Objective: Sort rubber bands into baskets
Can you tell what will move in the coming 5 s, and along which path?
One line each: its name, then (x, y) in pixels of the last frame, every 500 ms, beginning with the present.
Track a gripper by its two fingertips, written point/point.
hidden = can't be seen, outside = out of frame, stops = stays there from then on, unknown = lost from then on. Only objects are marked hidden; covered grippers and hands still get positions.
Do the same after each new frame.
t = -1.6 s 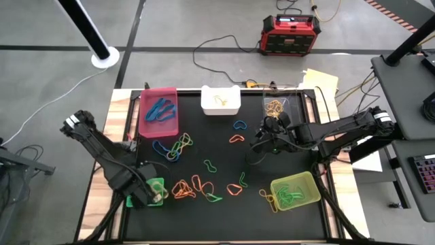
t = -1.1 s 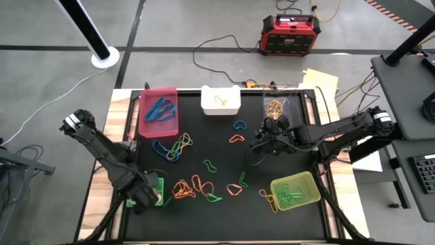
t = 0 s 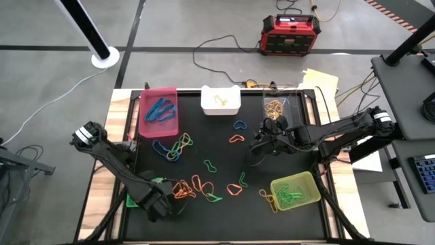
orange rubber band: (180, 188) hidden hidden hidden hidden hidden hidden hidden (196, 184) (195, 184) (192, 185)
left gripper: (171, 194)/(162, 205) (179, 190)/(172, 202) (186, 186)/(181, 199) (186, 185)/(181, 195) (185, 184)/(181, 193) (183, 186)/(180, 193) (182, 188)/(180, 192) (183, 187)/(182, 190) (191, 183)/(190, 186) (195, 183)/(194, 186) (195, 186)/(194, 189)
right gripper: (255, 133)/(254, 144) (250, 142)/(249, 153) (245, 150)/(245, 163) (245, 150)/(245, 163) (245, 150)/(245, 163) (245, 150)/(245, 163) (245, 150)/(245, 163) (245, 150)/(244, 163) (233, 162)/(235, 174) (226, 167)/(230, 178) (224, 165)/(228, 177)

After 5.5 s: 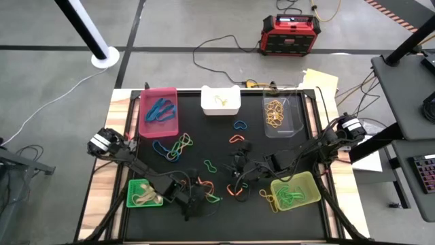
orange rubber band: (195, 185) (205, 168) (209, 167) (209, 168) (211, 171) (216, 127) (218, 99) hidden hidden hidden (221, 103)
left gripper: (195, 184)/(194, 187) (200, 171)/(200, 174) (205, 167)/(205, 170) (205, 167)/(205, 170) (203, 162)/(205, 174) (187, 153)/(188, 165) (184, 148)/(185, 160) (186, 140)/(187, 153) (187, 142)/(187, 154) stops
right gripper: (224, 165)/(228, 177) (222, 167)/(225, 178) (217, 167)/(220, 179) (211, 168)/(213, 176) (212, 170)/(213, 173) (217, 126)/(218, 129) (219, 97)/(219, 100) (217, 99)/(216, 102) (220, 105)/(220, 111) (224, 110)/(223, 119) (228, 118)/(228, 129)

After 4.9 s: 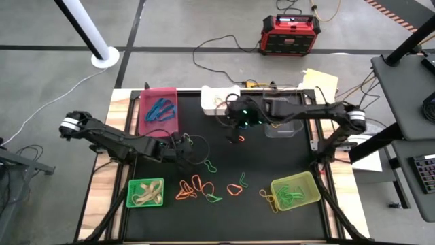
green rubber band: (210, 166) (210, 166) (210, 166) (211, 165) (211, 165) (211, 164) (212, 164) (215, 164) (218, 163) (220, 162) (239, 168)
left gripper: (188, 144)/(188, 157) (190, 146)/(188, 158) (203, 158)/(199, 166) (209, 162)/(208, 165) (210, 162)/(209, 164) (211, 161)/(210, 164) (212, 161)/(211, 163) (214, 159)/(213, 161) (215, 158)/(215, 160) (215, 156)/(214, 161) (210, 150)/(207, 161)
right gripper: (226, 114)/(226, 125) (235, 131)/(236, 142) (239, 143)/(241, 154) (238, 148)/(240, 159) (236, 149)/(239, 160) (234, 150)/(237, 161) (232, 152)/(235, 162) (225, 155)/(228, 164) (220, 158)/(223, 166) (222, 160)/(223, 163) (240, 166)/(241, 168)

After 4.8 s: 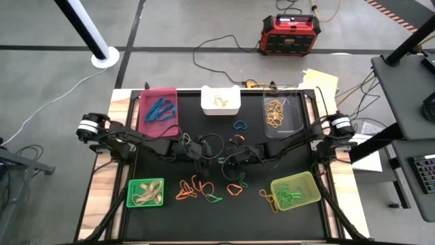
green rubber band: (223, 161) (263, 180) hidden (289, 196) stops
yellow rubber band: (269, 200) (269, 200) (269, 200) (269, 200) hidden (269, 200) (269, 200) (269, 200) (266, 199) (240, 176) (243, 169)
left gripper: (215, 152)/(213, 163) (202, 147)/(199, 159) (201, 147)/(198, 159) (198, 164)/(194, 176) stops
right gripper: (224, 159)/(225, 162) (263, 176)/(264, 178) (283, 190)/(285, 192) (271, 183)/(278, 193) (256, 191)/(262, 201) (260, 191)/(264, 199) (262, 193)/(264, 197) (262, 194)/(263, 196) (258, 191)/(260, 193) (244, 179)/(245, 182) (247, 168)/(248, 171)

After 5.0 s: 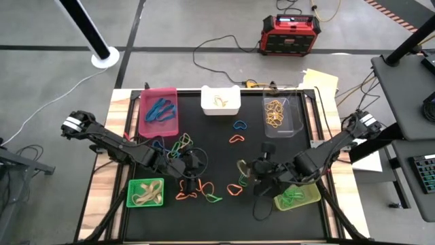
yellow rubber band: (243, 169) (259, 140) (275, 110) (275, 111) (276, 112) (278, 114) stops
right gripper: (247, 168)/(248, 171) (261, 140)/(262, 142) (275, 111)/(275, 114) (275, 111)/(275, 114) (273, 109)/(273, 117) (256, 123)/(256, 134) (244, 135)/(245, 146) (241, 138)/(242, 150) (241, 138)/(242, 150) (240, 137)/(241, 149) (229, 135)/(231, 146)

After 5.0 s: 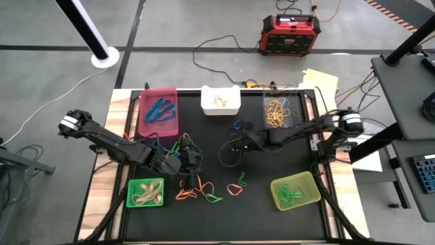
orange rubber band: hidden hidden hidden hidden (209, 133) (213, 122) (220, 103) stops
left gripper: (196, 161)/(194, 172) (194, 159)/(192, 171) (194, 159)/(192, 171) (194, 159)/(192, 171) (193, 159)/(191, 171) (193, 148)/(191, 159) (194, 129)/(193, 141) (198, 122)/(196, 134) (197, 123)/(195, 135) (192, 130)/(189, 140) (189, 135)/(186, 145)
right gripper: (229, 135)/(231, 146) (230, 136)/(232, 144) (231, 138)/(232, 142) (227, 140)/(228, 143) (216, 134)/(217, 137) (215, 120)/(215, 122) (221, 101)/(221, 104) (221, 97)/(220, 102) (222, 95)/(220, 105) (226, 99)/(225, 110) (236, 114)/(236, 125)

